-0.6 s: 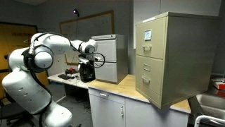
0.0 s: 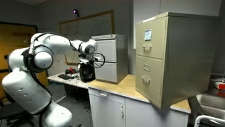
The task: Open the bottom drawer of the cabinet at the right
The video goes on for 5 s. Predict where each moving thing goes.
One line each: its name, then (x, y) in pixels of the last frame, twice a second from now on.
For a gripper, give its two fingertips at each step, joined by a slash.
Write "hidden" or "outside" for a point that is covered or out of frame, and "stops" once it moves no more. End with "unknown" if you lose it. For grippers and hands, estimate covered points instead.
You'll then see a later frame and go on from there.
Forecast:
gripper: (90, 76)/(86, 73) (98, 79)/(94, 74) (112, 78)/(109, 71) (123, 78)/(122, 69) (132, 81)/(133, 72) (140, 81)/(142, 73) (143, 84)/(145, 76) (142, 86)/(144, 79) (143, 81)/(143, 79) stops

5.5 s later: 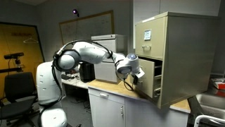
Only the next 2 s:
beige filing cabinet drawer: (146, 77) (143, 78) (139, 80) (135, 82) (134, 82)
gripper: (137, 83)/(137, 81) (129, 85)/(129, 83) (119, 87)/(120, 85) (112, 94)/(112, 87) (109, 87)/(109, 80)

